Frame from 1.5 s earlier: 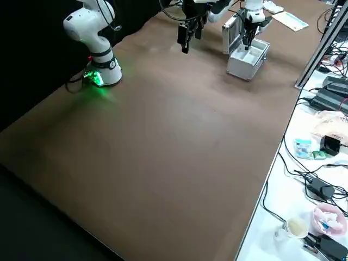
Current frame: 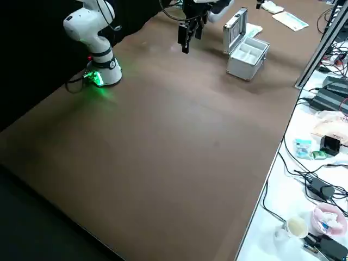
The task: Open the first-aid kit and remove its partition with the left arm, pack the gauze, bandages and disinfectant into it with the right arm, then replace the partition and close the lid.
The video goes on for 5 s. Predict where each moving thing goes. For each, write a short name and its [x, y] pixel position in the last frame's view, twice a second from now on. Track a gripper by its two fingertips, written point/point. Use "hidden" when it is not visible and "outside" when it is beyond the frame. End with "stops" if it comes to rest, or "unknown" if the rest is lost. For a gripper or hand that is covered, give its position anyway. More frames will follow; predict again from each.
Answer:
silver first-aid case with hinged lid: [245, 48] [245, 48] [246, 48] [246, 48] [248, 52] [249, 55] stops
right gripper: [258, 9]/[258, 7] [251, 11]/[252, 10] [245, 14]/[246, 13] [239, 17]/[241, 15] [251, 19]/[252, 17] [260, 20]/[261, 18] outside outside outside outside outside

